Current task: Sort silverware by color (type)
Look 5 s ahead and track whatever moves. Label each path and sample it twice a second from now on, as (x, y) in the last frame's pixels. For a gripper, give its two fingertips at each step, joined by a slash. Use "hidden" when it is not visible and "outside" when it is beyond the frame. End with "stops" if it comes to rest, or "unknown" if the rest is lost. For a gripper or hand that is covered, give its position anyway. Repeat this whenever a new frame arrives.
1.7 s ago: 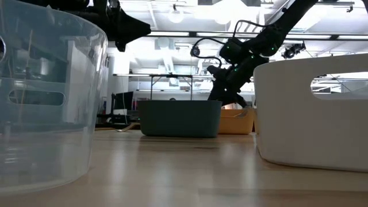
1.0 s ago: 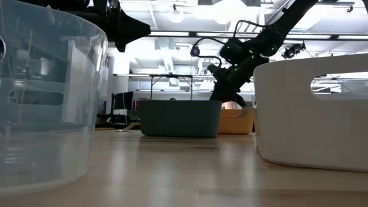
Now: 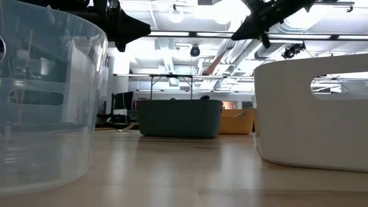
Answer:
fork with pink handle: (219, 58) (224, 77) (229, 87) (227, 90) (224, 95) hidden hidden hidden hidden hidden hidden
robot's left gripper: (151, 31)/(150, 28) (151, 31)/(150, 28) (151, 31)/(151, 28) (151, 32)/(151, 29) (150, 36)/(150, 33) (150, 36)/(150, 33) (150, 36)/(150, 33) (150, 36)/(150, 33) (150, 40)/(150, 37) (117, 93)/(119, 93) (104, 121)/(107, 121)
robot's right gripper: (231, 39)/(231, 39) (241, 56)/(241, 56) (242, 68)/(242, 68) (235, 75)/(235, 75) (230, 77)/(232, 78) (228, 61)/(236, 64) (226, 47)/(228, 55) (218, 41)/(219, 49) stops

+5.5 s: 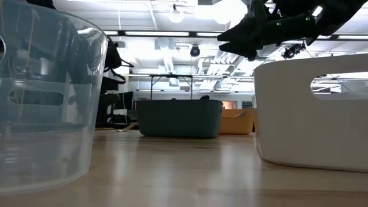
copper fork: (109, 128) (109, 128) (109, 128) (109, 119) (139, 38) (115, 25) (91, 12) (66, 10) (41, 24) (33, 62) (40, 94)
robot's left gripper: (102, 123)/(105, 124) (102, 123)/(104, 124) (101, 130)/(103, 132) (109, 117)/(109, 117) (145, 35)/(145, 35) (145, 25)/(145, 25) outside outside (31, 67)/(30, 67) (30, 78)/(7, 72) (126, 22)/(115, 19)

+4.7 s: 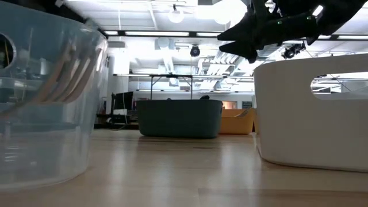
robot's left gripper: (59, 70)/(29, 60) (141, 21)/(135, 20) (151, 37)/(150, 34) (151, 42)/(150, 40) stops
robot's right gripper: (217, 38)/(218, 48) (218, 39)/(218, 49) (218, 40)/(219, 50) (219, 51)/(223, 59) (270, 102)/(281, 102) (299, 129)/(311, 125) (320, 131)/(332, 125) (325, 131)/(333, 127) (332, 137)/(339, 134) (329, 135)/(333, 133) (332, 134)/(334, 133)

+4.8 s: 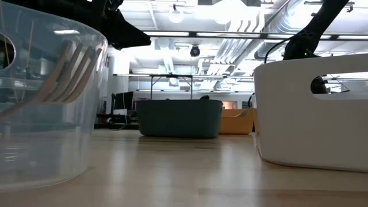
robot's left gripper: (151, 43)/(150, 40) (151, 43)/(150, 40) (151, 43)/(150, 41) (151, 43)/(150, 41) (151, 43)/(150, 41) (151, 43)/(150, 41) (151, 43)/(150, 41) (149, 48)/(148, 46) (149, 46)/(148, 43) (154, 28)/(153, 24) (155, 20)/(154, 15)
robot's right gripper: (332, 134)/(333, 133) (320, 127)/(321, 127) (312, 115)/(312, 115) (314, 124)/(321, 122) (317, 130)/(326, 127) (320, 135)/(326, 133) (324, 133)/(325, 133) (316, 117)/(316, 117) (264, 76)/(264, 76) (230, 53)/(230, 53) (213, 32)/(213, 32)

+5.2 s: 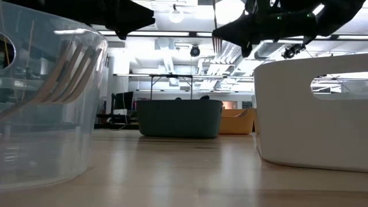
copper fork: (216, 20) (188, 32) (175, 34) (175, 33) (175, 34) (169, 38) (158, 41) (155, 35) (154, 28) hidden (29, 58)
robot's left gripper: (155, 21)/(154, 15) (171, 22)/(172, 17) (173, 27)/(175, 23) (175, 23)/(175, 17) (180, 24)/(181, 21) (178, 30)/(178, 30) (163, 35)/(163, 35) (164, 29)/(164, 29) (142, 4)/(142, 3) outside (64, 55)/(61, 55)
robot's right gripper: (213, 33)/(213, 33) (186, 53)/(186, 53) (175, 51)/(175, 51) (175, 52)/(175, 52) (175, 52)/(175, 52) (175, 53)/(176, 54) (189, 47)/(190, 51) (220, 35)/(220, 40) stops

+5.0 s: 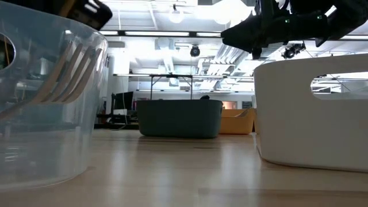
copper fork: (40, 94) (34, 101) stops
copper fork: (29, 58) (27, 78) (26, 111) stops
clear plastic bin: (44, 98) (36, 104) stops
robot's left gripper: (64, 55)/(61, 55) (32, 90)/(30, 90) (22, 90)/outside (118, 15)/(109, 8) (142, 26)/(141, 22) (140, 42)/(140, 39) (139, 44)/(140, 42) (138, 46)/(140, 44) (128, 58)/(133, 56) (98, 110)/(105, 110) (103, 116)/(109, 116)
robot's right gripper: (221, 35)/(221, 41) (221, 35)/(221, 41) (221, 36)/(221, 42) (221, 38)/(222, 43) (221, 40)/(222, 45) (221, 41)/(222, 46) (222, 46)/(224, 49) (222, 46)/(224, 49) (222, 47)/(224, 50) (222, 47)/(224, 50) (223, 51)/(225, 55)

